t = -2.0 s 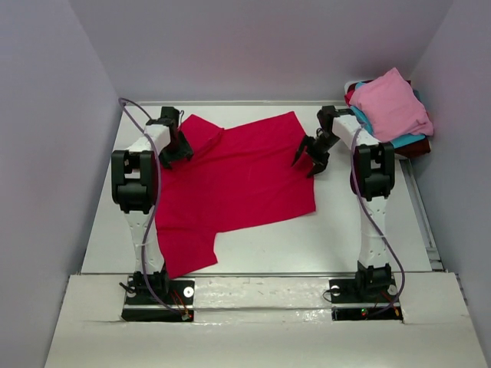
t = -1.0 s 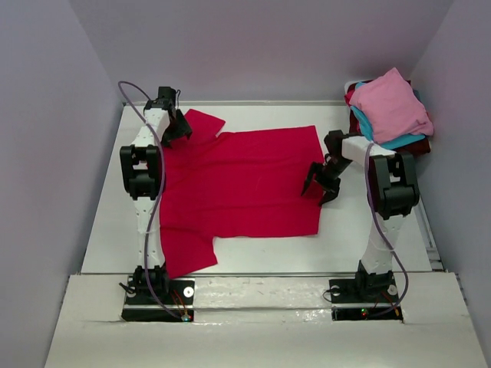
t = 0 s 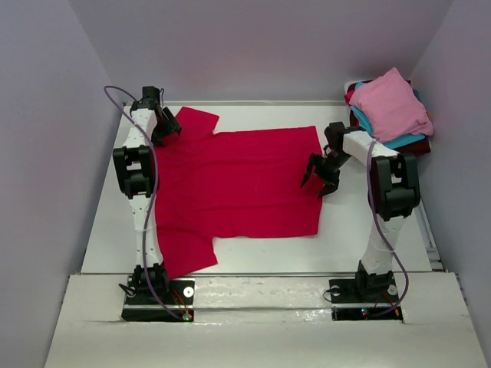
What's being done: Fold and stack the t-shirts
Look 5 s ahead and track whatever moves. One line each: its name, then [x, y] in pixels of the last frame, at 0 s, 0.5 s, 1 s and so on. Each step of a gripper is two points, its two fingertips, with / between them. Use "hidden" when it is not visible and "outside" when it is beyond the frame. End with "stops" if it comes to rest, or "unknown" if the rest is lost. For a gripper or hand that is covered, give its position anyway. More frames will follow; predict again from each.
robot's left gripper: [164, 145]/[178, 136] [158, 144]/[171, 133] [152, 144]/[165, 134] [166, 141]/[181, 132] [170, 143]/[186, 135] stops
robot's right gripper: [301, 188]/[317, 197] [299, 179]/[316, 188] [300, 182]/[318, 190] [307, 211]/[325, 222] [303, 213]/[316, 222] [307, 213]/[309, 215] [294, 184]/[296, 185] [292, 195]/[297, 198] [299, 227]/[306, 231] [295, 224]/[303, 229] [292, 216]/[300, 221]

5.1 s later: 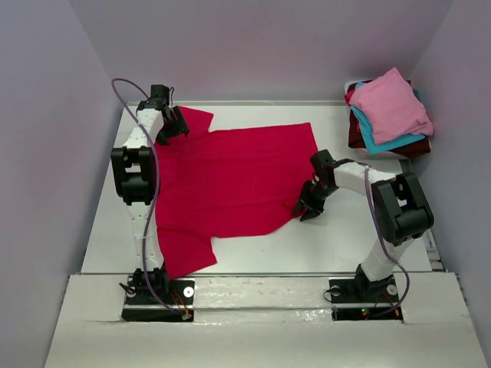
robot's left gripper: [170, 144]/[185, 136] [170, 144]/[185, 136] [170, 144]/[185, 136] [168, 145]/[184, 137] [167, 148]/[183, 140] [168, 148]/[183, 140] [163, 148]/[178, 139] stops
robot's right gripper: [292, 215]/[300, 220] [294, 215]/[296, 216] [295, 207]/[295, 207] [297, 198]/[297, 198] [310, 219]/[310, 219] [311, 225]/[322, 230] [303, 212]/[315, 217] [300, 224]/[311, 230] [294, 228]/[305, 233] [286, 206]/[296, 212] [282, 199]/[292, 204]

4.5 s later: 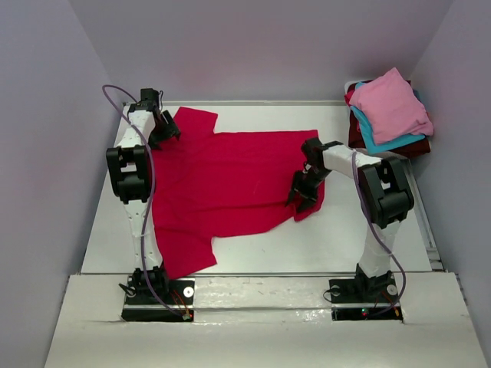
robot's right gripper: [286, 206]/[296, 212] [282, 199]/[292, 204] [274, 192]/[284, 197] [273, 189]/[283, 194] [292, 199]/[303, 204] [298, 212]/[309, 215] [284, 205]/[296, 204] [291, 208]/[303, 206] [286, 211]/[297, 209] [290, 208]/[298, 207] [298, 212]/[298, 212]

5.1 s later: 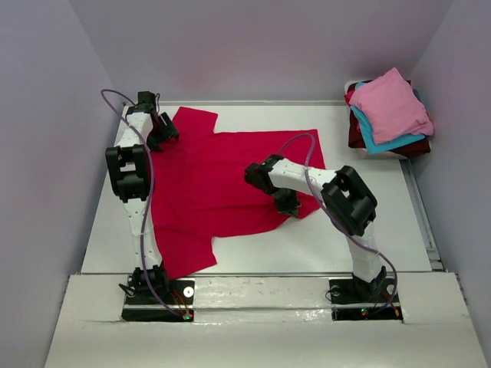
robot's right gripper: [299, 213]/[299, 213] [302, 209]/[302, 209] [310, 220]/[310, 220] [315, 230]/[321, 230] [314, 233]/[321, 233] [312, 234]/[319, 234] [314, 236]/[323, 236] [322, 233]/[332, 234] [312, 217]/[321, 220] [297, 215]/[307, 217] [278, 211]/[287, 212]

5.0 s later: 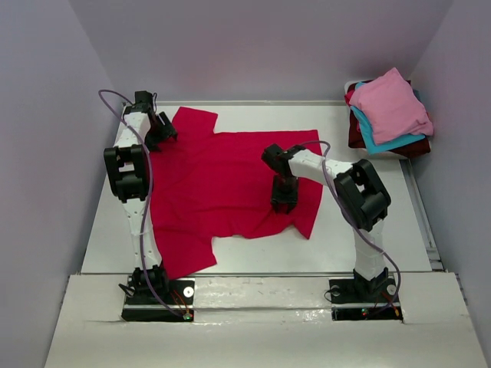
robot's left gripper: [161, 150]/[175, 141] [159, 149]/[174, 140] [159, 148]/[173, 139] [159, 146]/[173, 137] [171, 120]/[188, 113] [178, 112]/[196, 107] [182, 110]/[199, 103] [177, 113]/[192, 105] [179, 115]/[193, 107] [171, 117]/[186, 108] [168, 119]/[181, 108]
robot's right gripper: [277, 210]/[287, 212] [284, 222]/[294, 224] [295, 226]/[305, 229] [283, 181]/[294, 185] [292, 154]/[301, 159] [306, 128]/[314, 134] [315, 128]/[323, 133] [318, 132]/[327, 137] stops

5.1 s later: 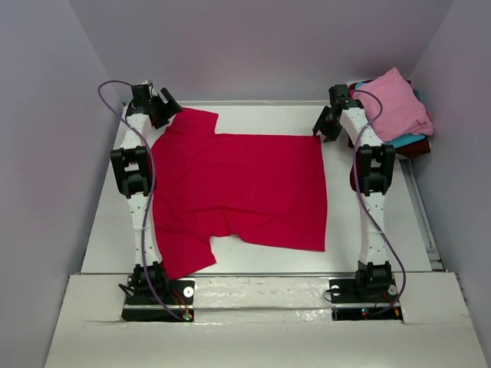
robot's left gripper: [169, 121]/[182, 110] [170, 122]/[183, 110] [170, 122]/[183, 110] [172, 121]/[183, 111] [177, 121]/[186, 113] [179, 122]/[184, 117] [181, 121]/[181, 121] [181, 122]/[181, 122] [180, 113]/[180, 113] [177, 116]/[177, 116] [174, 118]/[174, 118]

